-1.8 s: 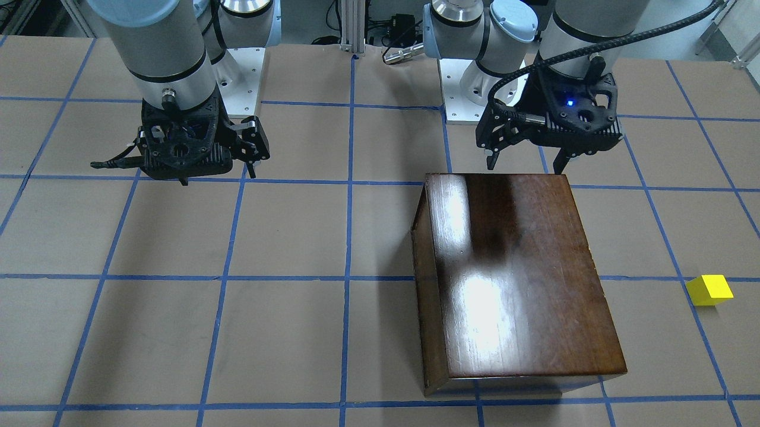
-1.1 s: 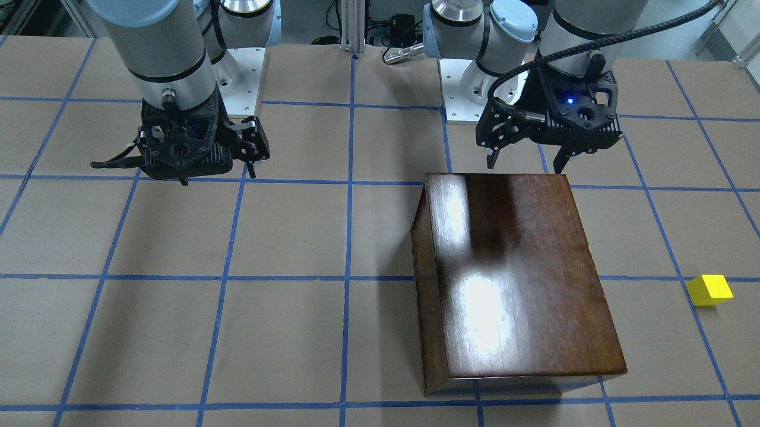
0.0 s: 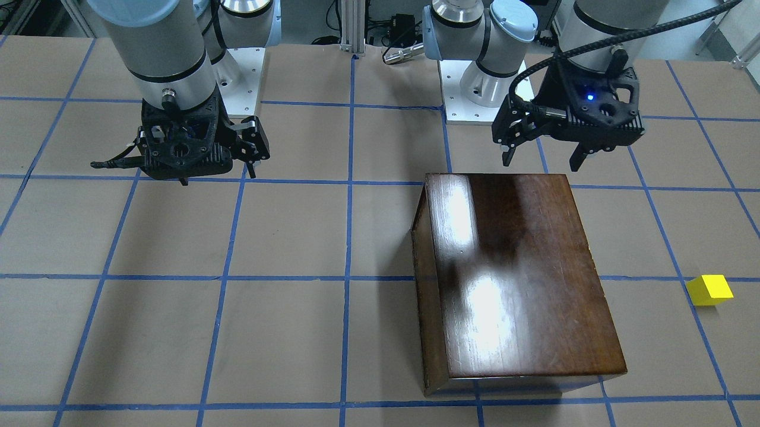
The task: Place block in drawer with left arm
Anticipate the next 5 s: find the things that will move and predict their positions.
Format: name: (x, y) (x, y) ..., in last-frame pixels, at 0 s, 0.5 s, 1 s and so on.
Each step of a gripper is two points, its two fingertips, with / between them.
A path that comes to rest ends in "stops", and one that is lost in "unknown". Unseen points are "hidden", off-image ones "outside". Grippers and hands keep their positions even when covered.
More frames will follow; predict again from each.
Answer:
robot's left gripper: (569, 167)/(507, 162) (630, 177)/(568, 171) (689, 199)/(631, 192) (689, 220)/(636, 214) (666, 239)/(622, 234) (639, 260)/(600, 256) (621, 268)/(586, 264) (613, 271)/(579, 268) (624, 271)/(592, 268) (647, 266)/(617, 264) (662, 262)/(634, 261)

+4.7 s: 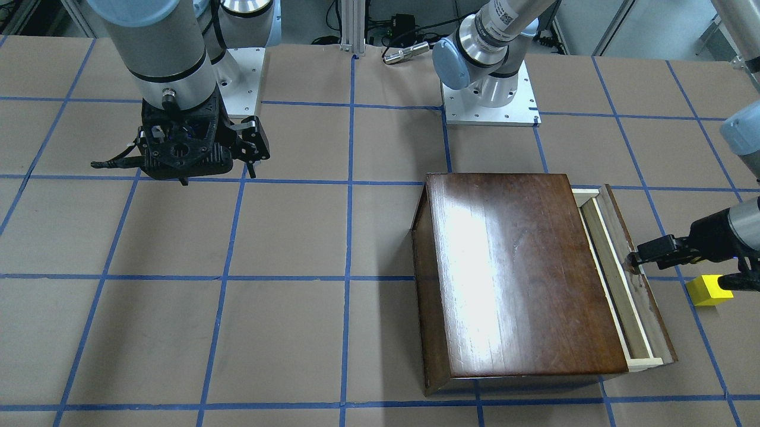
light wooden drawer with dark front: (568, 278) (583, 278) (597, 278) stops
robot's left gripper: (655, 265)/(625, 263) (669, 259)/(641, 258) (680, 254)/(653, 253) (691, 250)/(663, 249) (718, 223)/(685, 221) (726, 154)/(687, 150) (699, 129)/(654, 127) (621, 146)/(569, 150) (565, 166)/(508, 170) (571, 165)/(513, 168) (648, 161)/(587, 158)

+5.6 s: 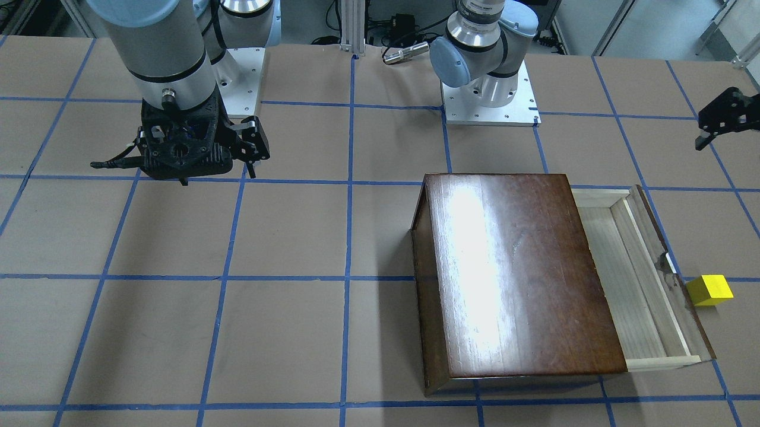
yellow block: (709, 289) (709, 289) (709, 289) (709, 289) (709, 289) (709, 289) (711, 288) (724, 280) (721, 269) (703, 255) (684, 241)
robot's left gripper: (757, 162)/(697, 147) outside/(731, 172) outside/(739, 208) (757, 281)/(733, 241) (736, 301)/(718, 262) (720, 309)/(704, 271) (713, 307)/(701, 279) (721, 302)/(711, 279) (745, 275)/(733, 251) (748, 245)/(735, 220) (689, 258)/(677, 231)

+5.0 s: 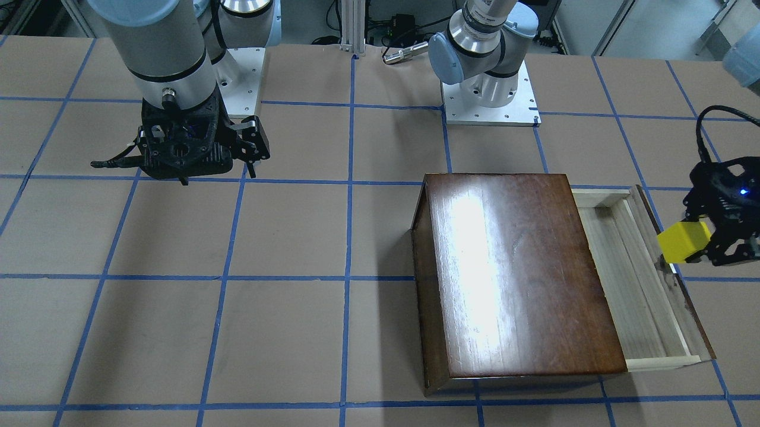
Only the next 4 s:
yellow block: (684, 241) (663, 249) (642, 256) (621, 264) stops
robot's left gripper: (689, 258)/(677, 231) (637, 276)/(627, 249) (625, 278)/(615, 252) (646, 258)/(624, 212) (659, 191)/(621, 149) (623, 173)/(571, 144) (563, 168)/(507, 152) (538, 164)/(481, 161) (537, 164)/(481, 162)

